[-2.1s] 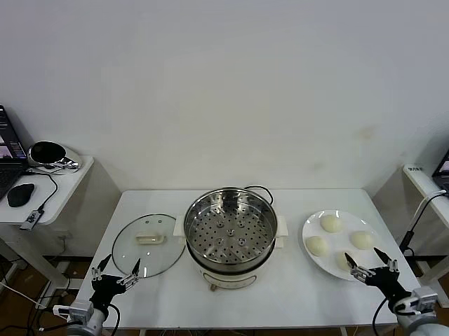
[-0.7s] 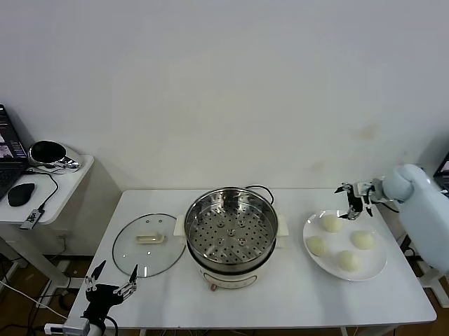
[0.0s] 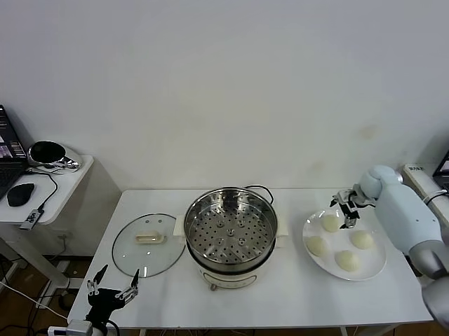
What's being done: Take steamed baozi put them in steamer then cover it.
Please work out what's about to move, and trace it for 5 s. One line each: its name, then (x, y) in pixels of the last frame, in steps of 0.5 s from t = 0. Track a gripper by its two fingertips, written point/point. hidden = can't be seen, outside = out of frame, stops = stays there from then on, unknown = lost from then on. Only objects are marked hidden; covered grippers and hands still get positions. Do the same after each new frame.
white baozi: (331, 223) (331, 223) (331, 223) (326, 212) (316, 192) (307, 172) (256, 171) (233, 187) (227, 199) (226, 203) (226, 206)
robot's right gripper: (331, 197)/(339, 218) (330, 200)/(338, 221) (331, 203)/(337, 222) (334, 204)/(338, 218) (335, 183)/(339, 197) (283, 150)/(290, 164) (233, 157)/(247, 166) (221, 180)/(237, 185) (215, 188)/(232, 192) (215, 194)/(232, 198) (210, 186)/(235, 193)

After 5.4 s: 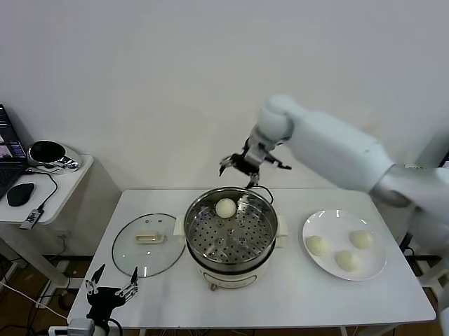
white baozi: (316, 246) (316, 246) (316, 246) (316, 246) (316, 246) (316, 245) (315, 244) (317, 231) (301, 204) (262, 197) (221, 212)
robot's left gripper: (103, 249)/(135, 252) (110, 247)/(141, 251) (110, 251)/(141, 254) (112, 251)/(142, 256) (110, 254)/(141, 258) (110, 255)/(141, 259) (110, 255)/(140, 259) (113, 252)/(143, 256) (107, 245)/(139, 249) (103, 237)/(136, 242) (104, 233)/(137, 236)
robot's right gripper: (232, 159)/(253, 178) (294, 168)/(303, 193) (309, 197)/(315, 221) (313, 216)/(319, 239) (315, 222)/(321, 246) (315, 224)/(321, 247) (314, 228)/(318, 244) (321, 213)/(324, 228) (291, 179)/(295, 194) (247, 185)/(252, 200) (216, 201)/(220, 216)

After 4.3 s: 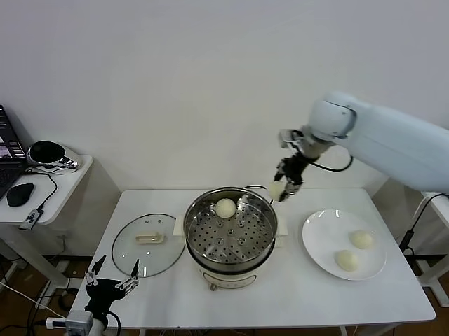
white baozi: (278, 190) (237, 206) (211, 220) (204, 227) stops
robot's left gripper: (104, 240)/(136, 245) (103, 233)/(137, 238) (107, 232)/(140, 236) (110, 234)/(143, 238) (110, 234)/(143, 238) (116, 239)/(147, 244) (117, 246)/(149, 251) (117, 249)/(149, 254) (117, 252)/(148, 257) stops
robot's right gripper: (263, 178)/(268, 193) (225, 196)/(230, 211) (205, 210)/(209, 224) (200, 208)/(205, 230) (219, 188)/(225, 212) (290, 182)/(299, 208) (330, 214)/(340, 239) (341, 230)/(352, 255) (343, 236)/(352, 261) (345, 238)/(354, 262) (347, 242)/(353, 258)

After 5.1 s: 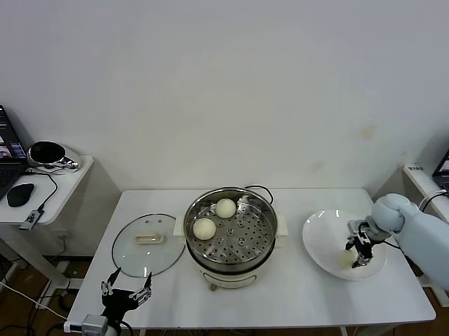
white baozi: (348, 258) (346, 234) (302, 186) (260, 200) (240, 223) (236, 238) (229, 244) (226, 252) stops
robot's left gripper: (119, 253)/(149, 258) (119, 246)/(150, 251) (114, 241)/(146, 245) (109, 239)/(142, 243) (105, 239)/(139, 241) (105, 238)/(139, 241) (107, 238)/(140, 241) (106, 239)/(140, 241) (108, 240)/(141, 242) (115, 239)/(147, 243) (117, 247)/(149, 251)
robot's right gripper: (348, 241)/(354, 256) (339, 209)/(345, 224) (285, 167)/(294, 182) (237, 183)/(254, 194) (228, 216)/(247, 219) (224, 232)/(242, 230) (216, 238)/(235, 236) (215, 247)/(234, 245) (212, 222)/(241, 228) (276, 172)/(290, 197) (337, 183)/(343, 208)

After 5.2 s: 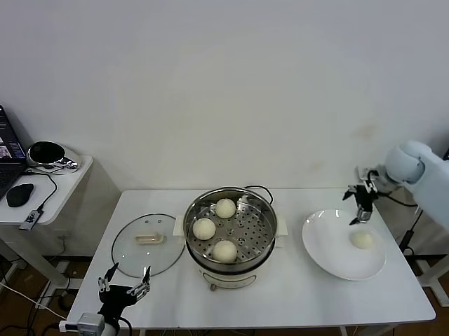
white baozi: (362, 239) (362, 239) (362, 239) (362, 239) (362, 239) (362, 239) (360, 225) (325, 188) (275, 192) (255, 211) (251, 221)
robot's left gripper: (116, 248)/(147, 252) (115, 252)/(147, 256) (115, 255)/(147, 258) (115, 255)/(146, 258) (116, 255)/(147, 259) (116, 255)/(147, 259) (116, 252)/(147, 256) (113, 242)/(145, 246) (109, 234)/(143, 237) stops
robot's right gripper: (346, 193)/(351, 217) (353, 207)/(358, 230) (356, 212)/(362, 234) (360, 217)/(368, 239) (362, 217)/(370, 240) (360, 221)/(365, 236) (356, 204)/(360, 219) (314, 170)/(319, 185) (269, 180)/(274, 195) (251, 199)/(254, 214) (251, 207)/(254, 222)

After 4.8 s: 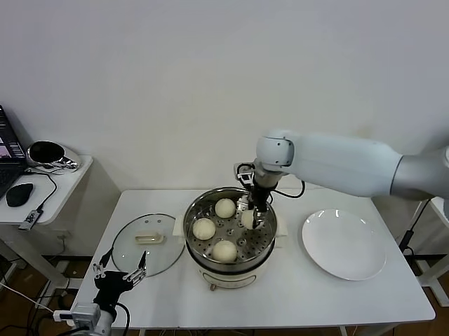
robot's left gripper: (111, 233)/(143, 236) (112, 235)/(144, 238) (112, 234)/(144, 237) (117, 235)/(148, 236) (116, 229)/(147, 230) (113, 217)/(144, 224) (118, 205)/(140, 221) (132, 207)/(142, 225) (137, 208)/(143, 225) (139, 206)/(144, 223) (139, 200)/(145, 217)
robot's right gripper: (250, 205)/(254, 220) (250, 206)/(254, 223) (254, 191)/(257, 215) (272, 138)/(263, 164) (304, 127)/(283, 148) (350, 191)/(325, 195) (364, 227)/(337, 225) (365, 237)/(339, 233) (367, 242)/(340, 237) (369, 245)/(342, 240) (369, 249)/(342, 244)

